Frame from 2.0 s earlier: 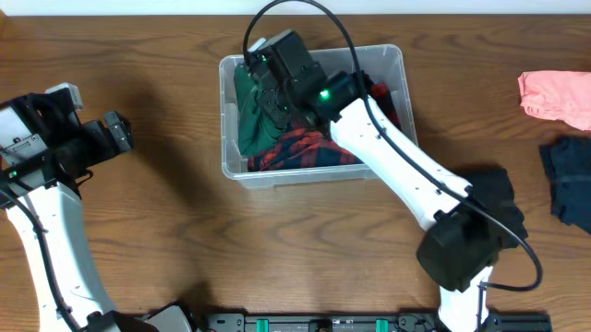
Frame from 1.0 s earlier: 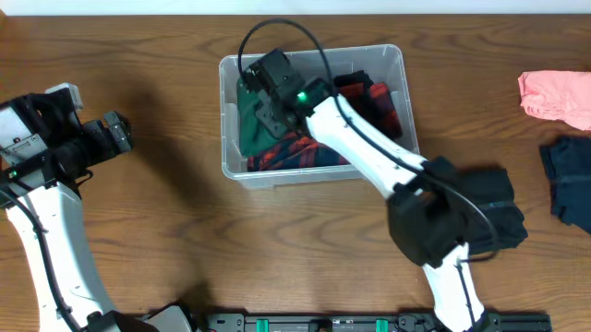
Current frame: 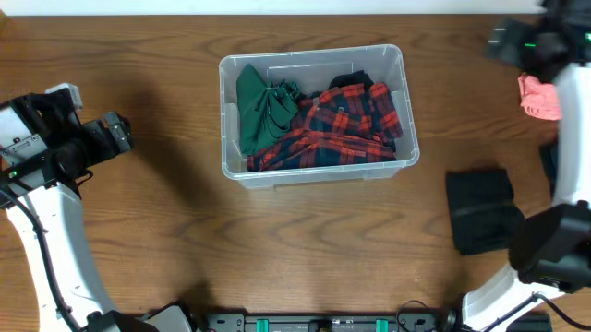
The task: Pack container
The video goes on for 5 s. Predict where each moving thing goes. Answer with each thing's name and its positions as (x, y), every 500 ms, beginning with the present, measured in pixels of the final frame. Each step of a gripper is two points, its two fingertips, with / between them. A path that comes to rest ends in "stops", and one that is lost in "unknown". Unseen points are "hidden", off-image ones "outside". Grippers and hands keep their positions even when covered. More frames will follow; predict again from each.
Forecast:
pink cloth bundle: (560, 98) (560, 98) (560, 98) (560, 98) (560, 98) (560, 98) (560, 98) (558, 96) (534, 81) (454, 41) (363, 58)
robot's right gripper: (507, 43)/(554, 66) (563, 82)/outside (560, 91)/(589, 122) (547, 102)/(575, 129) (563, 108)/(568, 114) (552, 102)/(576, 124) (553, 103)/(574, 122) (563, 110)/(564, 110) (565, 71)/(566, 72) (448, 39)/(449, 39) (365, 56)/(366, 56)

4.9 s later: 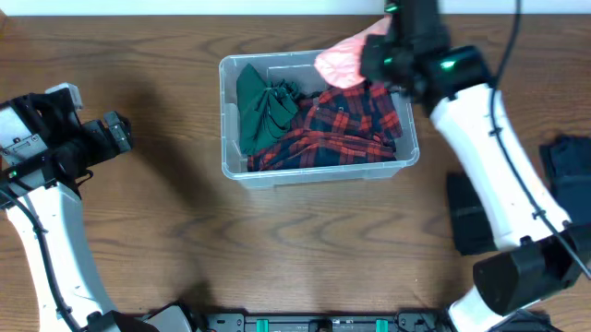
pink cloth bundle: (363, 54) (361, 71) (356, 76) (352, 78) stops
robot's right gripper: (370, 54)/(371, 54) (353, 72)/(355, 72) (323, 75)/(354, 82) (348, 49)/(349, 49) (357, 76)/(357, 76) (355, 80)/(357, 80) (374, 63)/(428, 67) (475, 119)/(521, 150) (492, 188)/(522, 231) (482, 214)/(505, 257) (477, 218)/(492, 244)

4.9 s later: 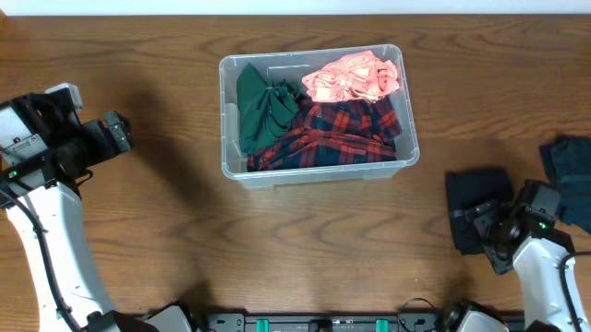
black folded garment: (483, 210) (483, 199) (477, 113) (385, 124) (293, 135) (268, 142) stops
robot's right gripper: (475, 217)/(495, 254) (485, 213)/(486, 214) (485, 124)/(485, 124) (343, 116)/(343, 116) (293, 138)/(296, 136) (278, 141)/(312, 120) (286, 105)/(286, 105) (279, 129)/(279, 129) (275, 132)/(289, 124) (384, 98)/(432, 94) (556, 151)/(587, 197)

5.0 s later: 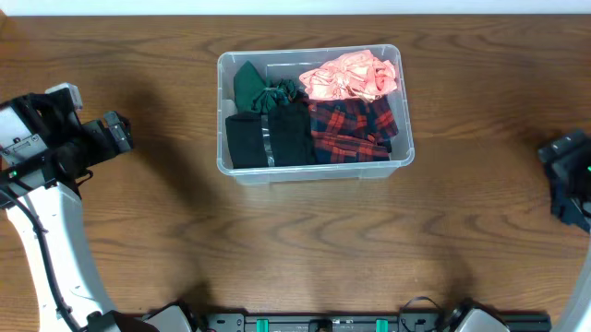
navy folded garment: (573, 182) (573, 182) (573, 182) (573, 181) (572, 179) (561, 144) (515, 83) (382, 95) (347, 114) (348, 118) (352, 120)
robot's right gripper: (556, 151)/(587, 197) (573, 181)/(589, 226) (576, 191)/(589, 232) (572, 198)/(582, 227) (577, 208)/(577, 208) outside (522, 60)/(522, 60) (376, 78)/(376, 78) (346, 104)/(346, 104) (359, 102)/(391, 81) (356, 101)/(368, 95)

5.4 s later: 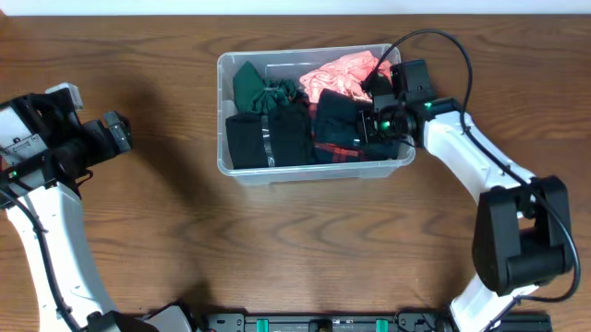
robot's left gripper: (81, 139)/(127, 124) (81, 139)/(127, 124) (81, 139)/(127, 124) (81, 139)/(127, 124) (74, 139)/(121, 124) (104, 123)/(167, 124) (159, 131)/(216, 144) (171, 164)/(222, 174) (176, 180)/(224, 187) stops
robot's right gripper: (355, 128)/(355, 128) (353, 125)/(357, 124) (377, 92)/(424, 87) (462, 94)/(513, 110) stops

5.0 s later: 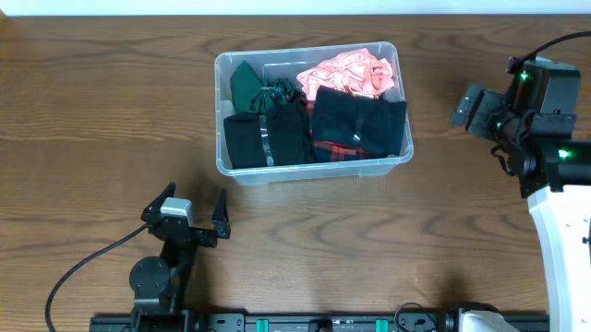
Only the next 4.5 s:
robot's right gripper: (462, 97)/(514, 113) (463, 97)/(514, 113) (478, 139)/(534, 155) (443, 166)/(496, 165) (441, 177)/(490, 180) (442, 182)/(491, 186) stops

